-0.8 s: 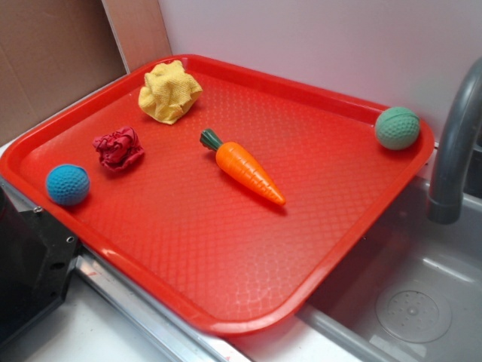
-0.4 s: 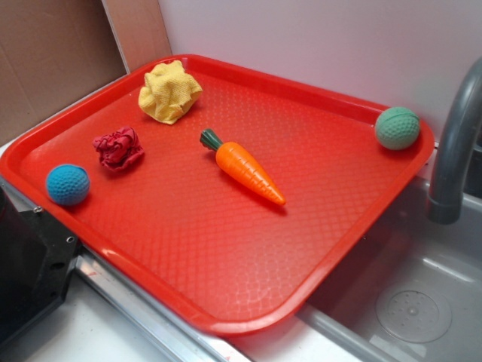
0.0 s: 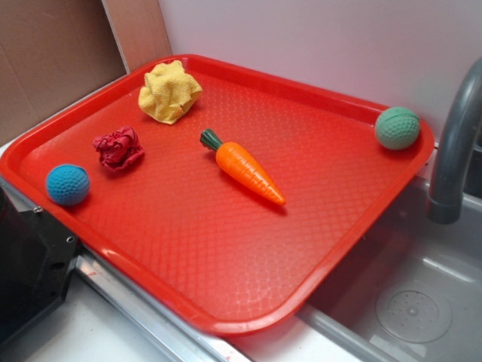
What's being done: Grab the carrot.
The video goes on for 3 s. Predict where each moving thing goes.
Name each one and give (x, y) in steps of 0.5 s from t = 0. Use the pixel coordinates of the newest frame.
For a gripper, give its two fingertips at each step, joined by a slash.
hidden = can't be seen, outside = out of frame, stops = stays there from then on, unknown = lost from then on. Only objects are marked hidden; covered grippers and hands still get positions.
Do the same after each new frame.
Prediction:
orange toy carrot: (242, 166) (242, 166) (242, 166) (242, 166) (242, 166) (244, 166) (252, 164)
robot's right gripper: outside (29, 5)/(90, 2) (116, 63)/(187, 46) (171, 144)/(240, 122) (205, 177)/(269, 158) (221, 189)/(280, 172) (239, 177)/(279, 166)

